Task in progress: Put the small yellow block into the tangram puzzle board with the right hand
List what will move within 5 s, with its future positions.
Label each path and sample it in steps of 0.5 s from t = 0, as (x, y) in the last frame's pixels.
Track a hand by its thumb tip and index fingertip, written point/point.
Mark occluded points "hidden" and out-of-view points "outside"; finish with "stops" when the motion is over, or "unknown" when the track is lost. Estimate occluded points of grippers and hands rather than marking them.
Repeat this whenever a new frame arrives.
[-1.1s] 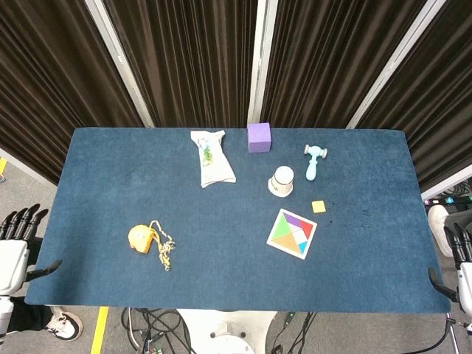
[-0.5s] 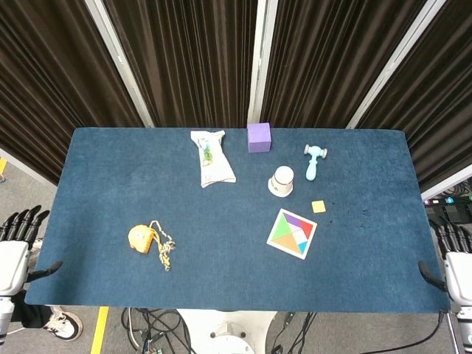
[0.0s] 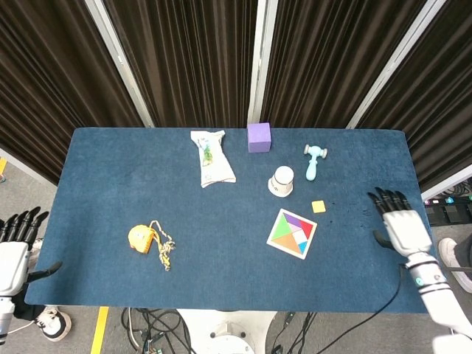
small yellow block: (319, 206) (319, 206) (319, 206) (319, 206) (319, 209) (322, 204) (310, 226) (301, 232) (300, 235) stops
right hand: (374, 232)/(368, 193) (335, 216)/(325, 184) (326, 217)/(317, 190) (323, 215)/(316, 196) (322, 215)/(316, 201) (324, 212)/(319, 196) (316, 232)/(305, 217) (307, 239)/(297, 224) stops

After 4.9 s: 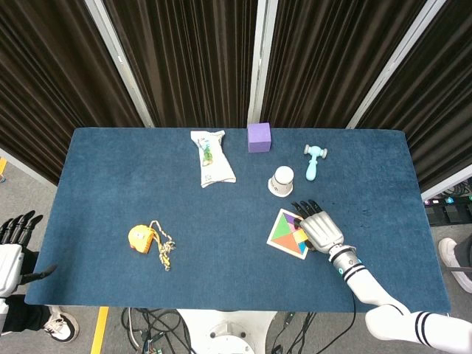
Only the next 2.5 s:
right hand: (305, 241)/(296, 226) (309, 237)/(298, 212) (308, 234)/(295, 206) (307, 235)/(293, 206) (312, 235)/(299, 204) (343, 237)/(334, 195)

